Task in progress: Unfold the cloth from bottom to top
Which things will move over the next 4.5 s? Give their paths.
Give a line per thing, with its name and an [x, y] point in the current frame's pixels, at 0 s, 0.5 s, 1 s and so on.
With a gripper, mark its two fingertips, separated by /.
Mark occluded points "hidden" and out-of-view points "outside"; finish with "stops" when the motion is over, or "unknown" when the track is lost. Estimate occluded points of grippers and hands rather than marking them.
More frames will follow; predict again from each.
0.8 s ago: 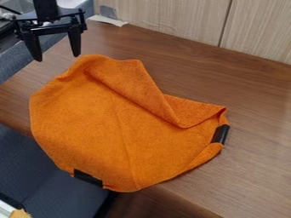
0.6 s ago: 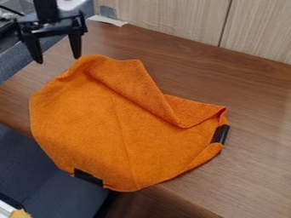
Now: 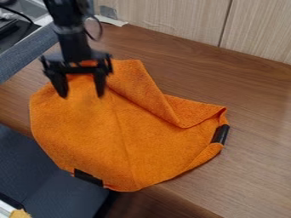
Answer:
orange cloth: [119, 124] [120, 123] [126, 116] [131, 112] [133, 111] [135, 110] [137, 110] stops
black robot gripper: [64, 97]/[100, 96] [78, 107]/[110, 110] [95, 96]/[124, 99] [112, 81]/[141, 84] [120, 73]/[150, 75] [126, 65]/[157, 67] [132, 57]/[163, 59] [126, 42]/[159, 42] [113, 33]/[147, 32] [113, 33]/[147, 32]

